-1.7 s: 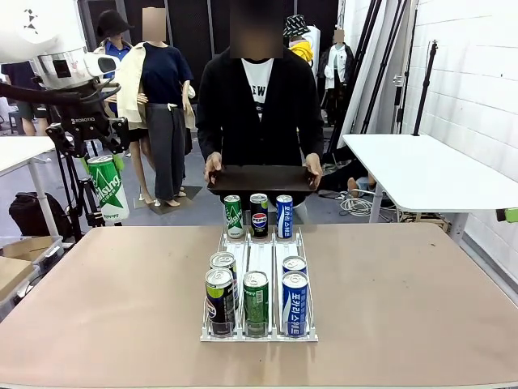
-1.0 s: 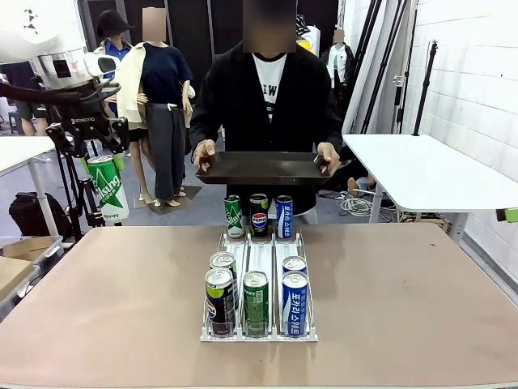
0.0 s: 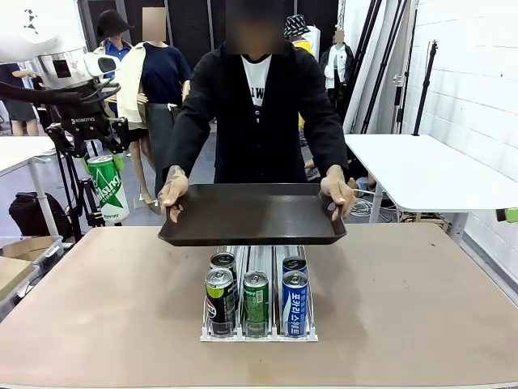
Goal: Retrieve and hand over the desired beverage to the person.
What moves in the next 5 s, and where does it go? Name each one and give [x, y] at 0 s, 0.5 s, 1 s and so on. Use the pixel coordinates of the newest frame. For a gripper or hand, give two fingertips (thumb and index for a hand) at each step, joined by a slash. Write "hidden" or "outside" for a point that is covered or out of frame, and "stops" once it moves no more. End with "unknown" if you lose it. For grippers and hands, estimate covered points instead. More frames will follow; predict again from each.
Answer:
green Chilsung Cider can: [108, 189] [131, 174] [153, 159] [175, 143] [206, 148] [225, 161] [228, 181] [226, 194] stops
robot's left gripper: [119, 169]/[93, 172] [119, 163]/[92, 166] [143, 128]/[116, 131] [186, 123]/[160, 125] [222, 126]/[197, 125] [238, 148]/[215, 145] [242, 165]/[219, 162] [239, 179]/[216, 176] [237, 177]/[214, 174] [238, 152]/[202, 150] [217, 134]/[177, 134]

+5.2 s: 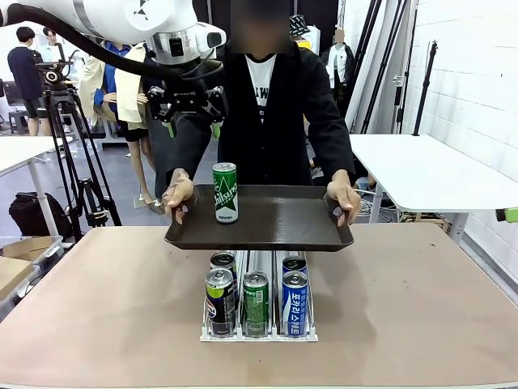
green Chilsung Cider can: [226, 193] [225, 191] [226, 191] [226, 192] [228, 177] [235, 139] [240, 136] [243, 158] [244, 176] [245, 186] [244, 186]
dark rectangular tray: [260, 218] [259, 216] [259, 216] [259, 217] [260, 202] [264, 161] [265, 155] [265, 173] [264, 190] [265, 199] [263, 199]
hand on the left: [170, 206]/[168, 216] [169, 204]/[168, 215] [170, 204]/[168, 215] [170, 204]/[168, 215] [174, 190]/[172, 201] [187, 149]/[185, 162] [203, 146]/[199, 156] [212, 165]/[208, 172] [215, 183]/[210, 189] [217, 193]/[211, 199] [216, 192]/[210, 199]
hand on the right: [349, 207]/[351, 221] [348, 205]/[350, 220] [348, 205]/[350, 220] [348, 205]/[350, 220] [346, 191]/[350, 205] [338, 152]/[343, 166] [324, 145]/[329, 158] [315, 162]/[319, 173] [313, 179]/[318, 193] [317, 186]/[327, 203] [296, 195]/[310, 212]
robot's left gripper: [216, 136]/[176, 135] [218, 134]/[178, 133] [218, 134]/[178, 133] [218, 134]/[178, 134] [179, 129]/[142, 139] [117, 127]/[83, 149] [73, 125]/[49, 158] [72, 151]/[56, 187] [70, 187]/[60, 221] [63, 198]/[58, 232] [61, 196]/[56, 231]

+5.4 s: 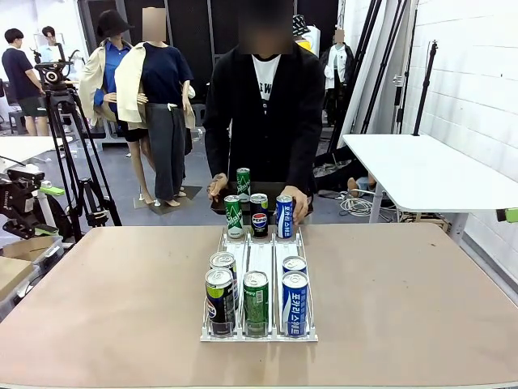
blue Pocari Sweat can: [284, 216] [285, 215] [292, 185] [292, 162] [289, 143] [289, 144] [290, 146] [290, 149] [289, 167] [288, 193] [287, 208]
hand on the right: [279, 201]/[296, 219] [278, 203]/[296, 218] [284, 178]/[302, 185] [283, 159]/[302, 160] [280, 141]/[299, 138] [280, 142]/[299, 140] [280, 144]/[299, 141] [280, 147]/[299, 145] [280, 164]/[299, 163] [279, 187]/[298, 190] [279, 198]/[297, 207]

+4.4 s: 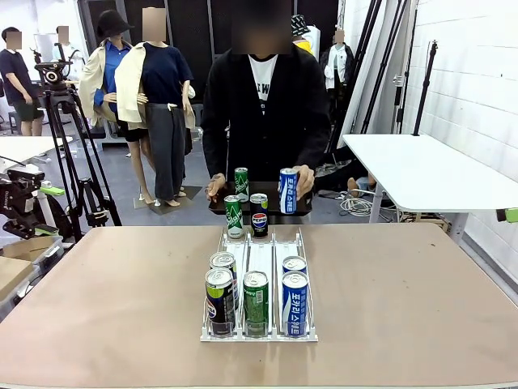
blue Pocari Sweat can: [288, 190] [287, 205] [286, 216] stops
hand on the right: [279, 185]/[298, 187] [279, 196]/[297, 203] [284, 203]/[300, 215] [313, 191]/[319, 207] [312, 185]/[316, 195] [310, 183]/[313, 193] [312, 182]/[315, 193] [315, 181]/[317, 192] stops
robot's right gripper: [497, 216]/[507, 216] [497, 216]/[507, 216] [497, 216]/[507, 216] [497, 216]/[507, 216] [497, 216]/[507, 216] [497, 216]/[507, 216] [497, 216]/[507, 216] [496, 216]/[507, 215] [481, 199]/[494, 199] [459, 179]/[468, 169] [421, 176]/[407, 159]

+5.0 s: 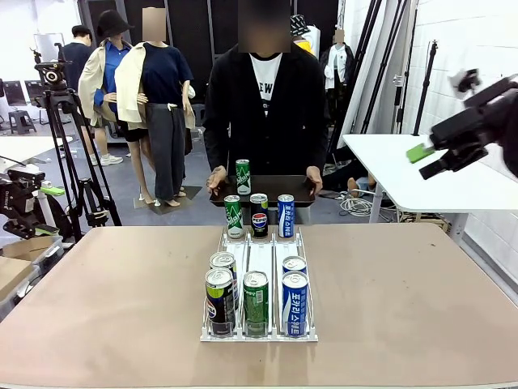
robot's right gripper: [421, 176]/[407, 159] [386, 187]/[357, 171] [360, 200]/[324, 188] [344, 215]/[305, 208] [329, 228]/[289, 225] [318, 248]/[278, 247] [317, 267]/[276, 270] [317, 273]/[276, 277] [319, 277]/[279, 281] [317, 280]/[277, 285] [317, 281]/[277, 285]

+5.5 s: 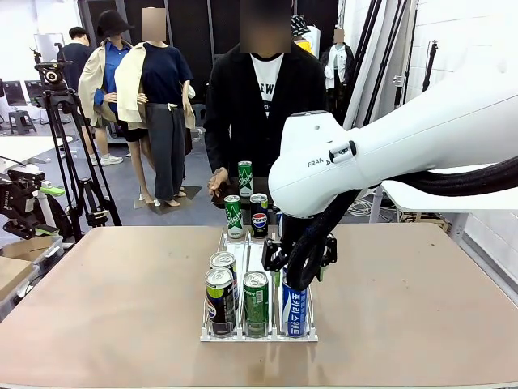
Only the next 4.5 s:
blue Pocari Sweat can: [295, 304] [295, 304] [295, 304] [296, 304] [296, 304] [296, 304] [297, 299] [299, 292] [313, 285] [321, 278]
blue Pocari Sweat can: [294, 287] [294, 287] hidden hidden hidden hidden hidden [294, 289] [294, 303] [295, 304]
robot's right gripper: [317, 280]/[278, 284] [317, 280]/[278, 284] [313, 282]/[276, 287] [305, 288]/[282, 292] [305, 289]/[283, 292] [305, 289]/[283, 292] [305, 289]/[283, 292] [307, 279]/[285, 283] [320, 268]/[295, 274] [332, 248]/[305, 256]

